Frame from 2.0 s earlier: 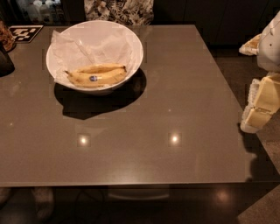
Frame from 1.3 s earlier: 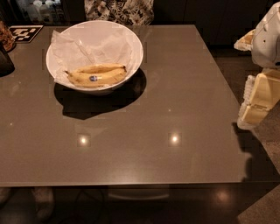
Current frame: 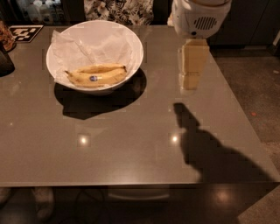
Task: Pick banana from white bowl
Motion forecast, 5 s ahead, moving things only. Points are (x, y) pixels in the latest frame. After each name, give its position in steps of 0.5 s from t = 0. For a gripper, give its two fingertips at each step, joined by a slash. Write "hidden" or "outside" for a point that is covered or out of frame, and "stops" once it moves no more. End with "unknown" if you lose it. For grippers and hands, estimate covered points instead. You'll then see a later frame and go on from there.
robot gripper: (187, 92)/(169, 23) (178, 85)/(160, 20) (161, 75)/(147, 17) (140, 65)/(131, 16) (129, 66)/(122, 22) (124, 71)/(118, 31) (118, 77)/(113, 40) (114, 76)/(111, 47) (110, 76)/(108, 55) (110, 79)/(108, 56) (110, 79)/(108, 57)

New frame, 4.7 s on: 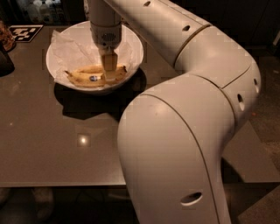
robot gripper: (110, 81)/(108, 57) (110, 78)/(108, 58) (111, 76)/(109, 58) (111, 77)/(109, 59) (112, 77)/(109, 59) (111, 79)/(108, 61) (110, 81)/(108, 63) (111, 84)/(109, 68) (112, 84)/(110, 72) (112, 84)/(110, 72) (112, 80)/(110, 69)

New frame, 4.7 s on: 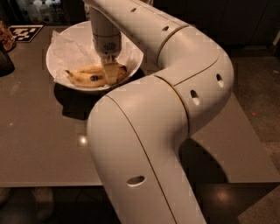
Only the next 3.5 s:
banana with blue sticker: (98, 78) (97, 77) (96, 75) (94, 73) (95, 73) (97, 72) stops
white paper liner: (91, 59) (90, 61) (89, 63) (87, 65) (86, 67) stops
robot gripper: (112, 84)/(110, 72) (112, 79)/(110, 67) (113, 74)/(110, 62) (113, 70)/(109, 56) (114, 68)/(108, 53) (114, 67)/(107, 51) (114, 68)/(105, 51) (113, 70)/(102, 51)

